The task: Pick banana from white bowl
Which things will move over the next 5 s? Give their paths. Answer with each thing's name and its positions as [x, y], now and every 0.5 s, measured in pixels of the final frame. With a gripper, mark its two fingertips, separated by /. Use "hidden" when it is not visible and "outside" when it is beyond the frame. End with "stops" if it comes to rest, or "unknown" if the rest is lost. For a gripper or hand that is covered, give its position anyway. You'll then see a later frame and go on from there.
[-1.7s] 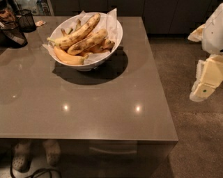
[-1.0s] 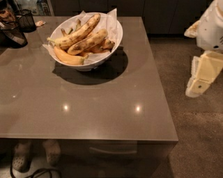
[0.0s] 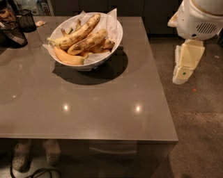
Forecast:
robot gripper: [177, 82]/[169, 24] [161, 74]/[154, 17] [154, 68]/[146, 12] [146, 62]/[137, 6] [133, 60]/[118, 7] [122, 59]/[105, 11] [116, 55]/[100, 17] [108, 46]/[98, 24] [102, 44]/[92, 24] [97, 43]/[86, 24] [95, 44]/[82, 25]

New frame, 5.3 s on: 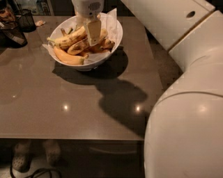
brown-spotted banana: [88, 42] [88, 42] [88, 42] [88, 42] [88, 42] [91, 43] [94, 44] [96, 41] [103, 35] [103, 37] [103, 43]
robot gripper: [93, 45]/[80, 26] [92, 44]/[81, 29] [91, 44]/[83, 31] [94, 47]/[85, 35] [96, 50]/[87, 37] [98, 51]/[90, 37] [100, 51]/[94, 38] [103, 48]/[97, 35] [109, 44]/[103, 29] [109, 47]/[103, 31] [109, 54]/[103, 37]

